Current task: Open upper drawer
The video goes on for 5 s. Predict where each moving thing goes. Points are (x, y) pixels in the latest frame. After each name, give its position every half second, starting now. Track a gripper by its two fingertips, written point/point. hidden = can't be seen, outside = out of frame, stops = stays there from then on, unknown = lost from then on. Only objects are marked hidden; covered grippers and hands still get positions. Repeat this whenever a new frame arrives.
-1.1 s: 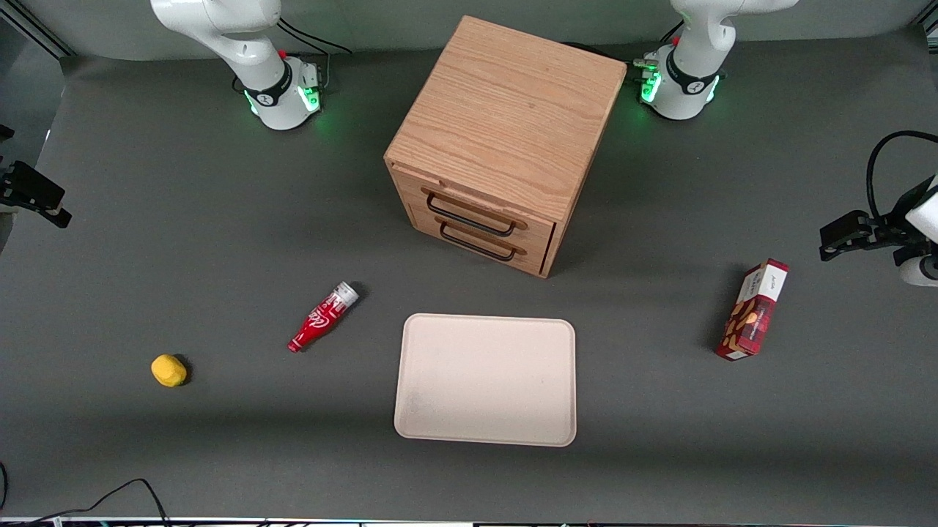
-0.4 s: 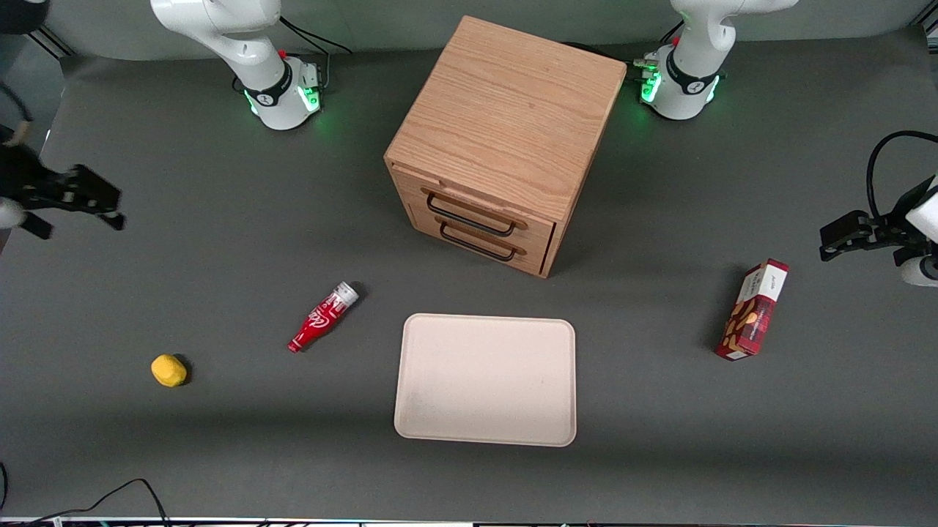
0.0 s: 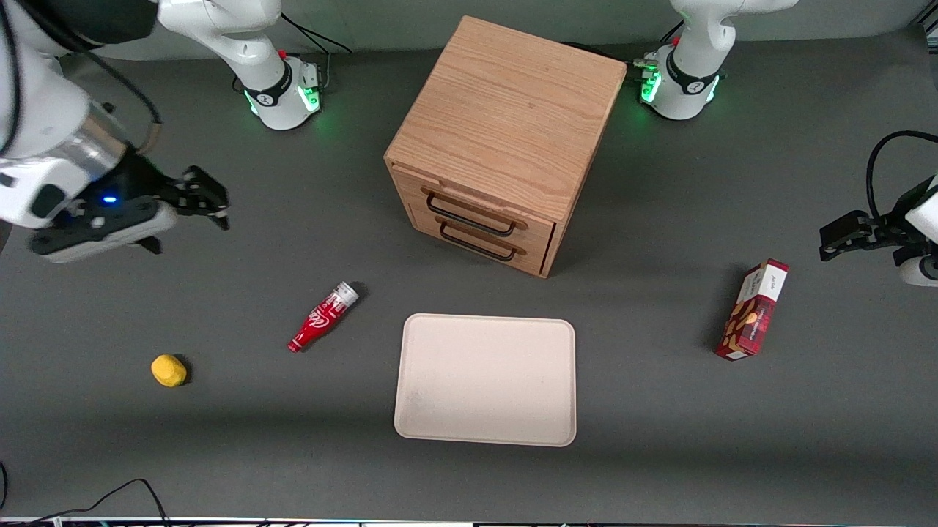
wooden upper drawer with black handle: (494, 162) (494, 162) (494, 162) (494, 162) (494, 162) (494, 162) (485, 181) (474, 205) (462, 232) (455, 250) (455, 249)
gripper: (165, 248)/(227, 226) (302, 232)/(350, 196) (381, 228)/(417, 189) (409, 249)/(442, 209) (435, 256)/(463, 215) (450, 255)/(476, 214) (448, 268)/(472, 228) (421, 303)/(446, 262) (391, 337)/(419, 296) (373, 360)/(403, 319) (391, 333)/(429, 296)

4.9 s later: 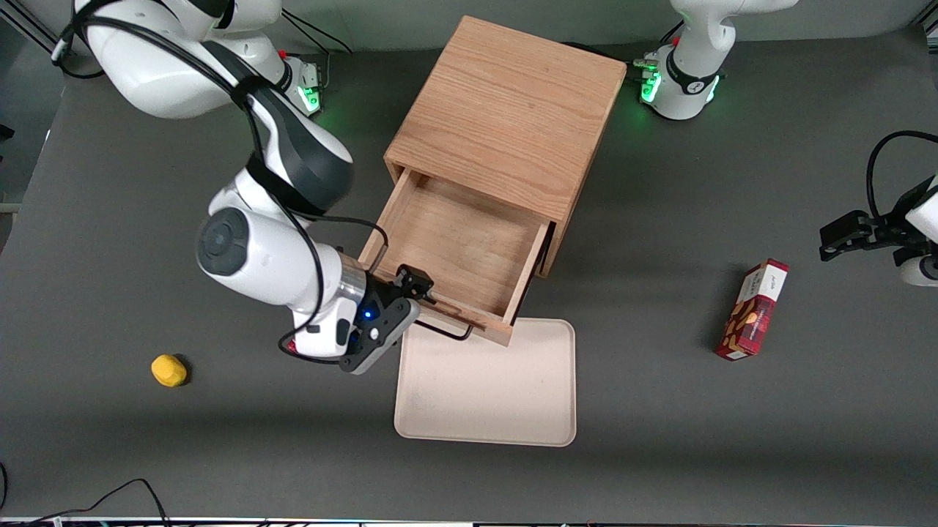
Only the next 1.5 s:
gripper: (394, 340)/(431, 302) (249, 287)/(301, 254) (7, 249)/(78, 240) (5, 249)/(69, 249)

